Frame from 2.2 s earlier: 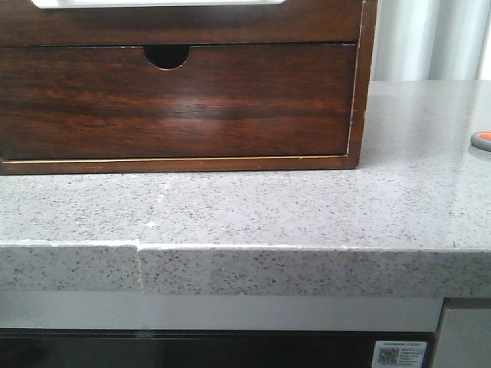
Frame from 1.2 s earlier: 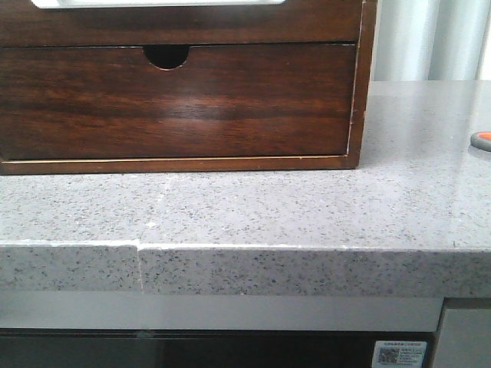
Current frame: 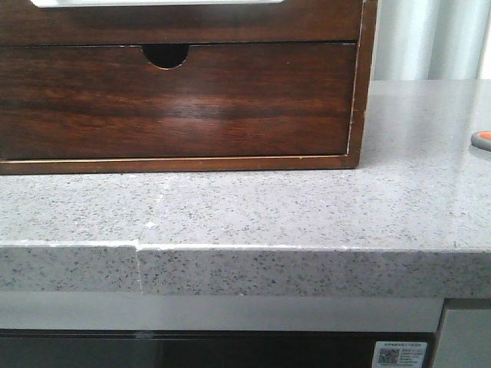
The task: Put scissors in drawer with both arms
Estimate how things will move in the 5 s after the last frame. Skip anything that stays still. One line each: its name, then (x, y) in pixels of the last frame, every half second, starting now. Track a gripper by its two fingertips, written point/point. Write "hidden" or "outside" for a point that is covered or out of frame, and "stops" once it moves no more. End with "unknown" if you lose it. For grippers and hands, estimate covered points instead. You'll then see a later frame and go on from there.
wooden drawer with white handle: (178, 21) (178, 21) (178, 21) (178, 21) (178, 21) (180, 21) (190, 25) (201, 31) (206, 34) stops
left gripper: outside outside outside outside (77, 14)/(60, 2) (84, 5)/(73, 0) outside outside outside outside outside

